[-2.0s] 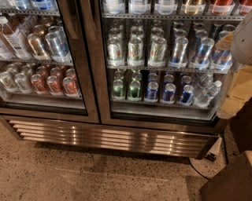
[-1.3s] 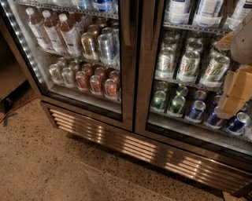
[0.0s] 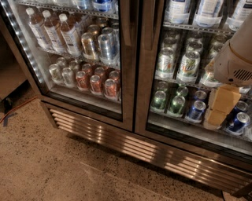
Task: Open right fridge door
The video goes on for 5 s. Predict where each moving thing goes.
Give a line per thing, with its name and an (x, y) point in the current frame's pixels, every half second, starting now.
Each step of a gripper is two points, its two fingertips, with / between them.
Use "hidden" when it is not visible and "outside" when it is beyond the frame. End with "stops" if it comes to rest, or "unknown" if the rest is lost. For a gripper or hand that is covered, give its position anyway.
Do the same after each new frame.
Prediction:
robot gripper: (205, 69)/(209, 127) (200, 69)/(206, 129) (192, 70)/(197, 132) (185, 71)/(192, 135) (179, 72)/(195, 134) (177, 73)/(203, 134) (173, 71)/(202, 132) (173, 71)/(203, 132) (169, 70)/(201, 130) (165, 69)/(198, 128) (165, 77)/(196, 136)

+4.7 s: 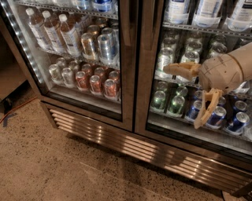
robot gripper: (164, 69)/(196, 127) (165, 81)/(196, 141) (170, 82)/(193, 145) (176, 79)/(189, 144) (182, 78)/(185, 144) (180, 78)/(187, 143) (177, 79)/(188, 144) (175, 76)/(190, 142) (176, 72)/(190, 140) (182, 71)/(188, 139) (186, 70)/(187, 139)

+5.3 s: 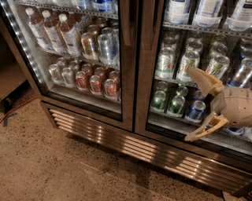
steel-framed glass fridge door: (195, 78) (195, 78) (197, 83) (198, 88) stops
robot gripper: (188, 70)/(186, 139) (186, 67)/(182, 138) (186, 65)/(180, 138) (185, 65)/(180, 138) (185, 67)/(181, 138) (186, 67)/(183, 137) (189, 61)/(184, 134) (192, 54)/(186, 132) (187, 51)/(181, 131) (177, 49)/(171, 130) (167, 47)/(161, 130)

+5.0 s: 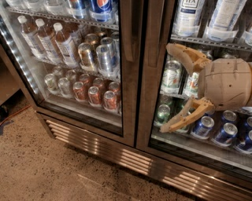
robot gripper: (167, 47)/(161, 130) (175, 47)/(159, 130) (178, 47)/(159, 130) (159, 47)/(145, 133) (152, 47)/(139, 134) (153, 55)/(141, 135) (153, 55)/(141, 131) (153, 51)/(141, 123) (153, 46)/(141, 116) (157, 47)/(144, 116) (172, 47)/(152, 116)

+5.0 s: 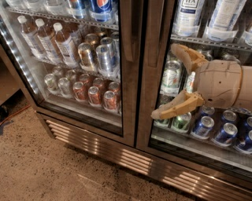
steel-framed glass fridge door: (198, 88) (201, 90) (210, 98) (210, 98) (210, 98) (209, 98) (207, 96) (203, 93) (200, 90) (202, 92) (173, 80)
robot gripper: (172, 47)/(152, 116) (169, 45)/(150, 115) (168, 49)/(150, 114) (168, 49)/(149, 108) (167, 50)/(147, 89) (165, 52)/(152, 74) (161, 52)/(154, 69) (155, 56)/(152, 69) (153, 61)/(152, 69) (170, 53)/(154, 71) (152, 67)/(151, 71)

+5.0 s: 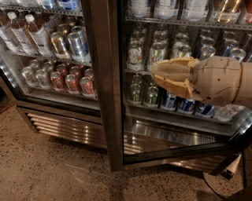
steel-framed glass fridge door: (173, 80) (122, 76) (107, 74) (113, 71) (132, 73) (146, 75) (146, 75) (146, 75) (146, 75) (146, 75) (148, 76)
robot gripper: (152, 67)/(151, 71) (151, 67)/(150, 71) (151, 67)/(150, 70) (151, 67)/(150, 70) (151, 68)/(150, 72) (151, 69)/(150, 74) (151, 71)/(150, 75) (151, 80)/(149, 86) (151, 90)/(149, 95) (151, 91)/(149, 96) (152, 96)/(150, 100)

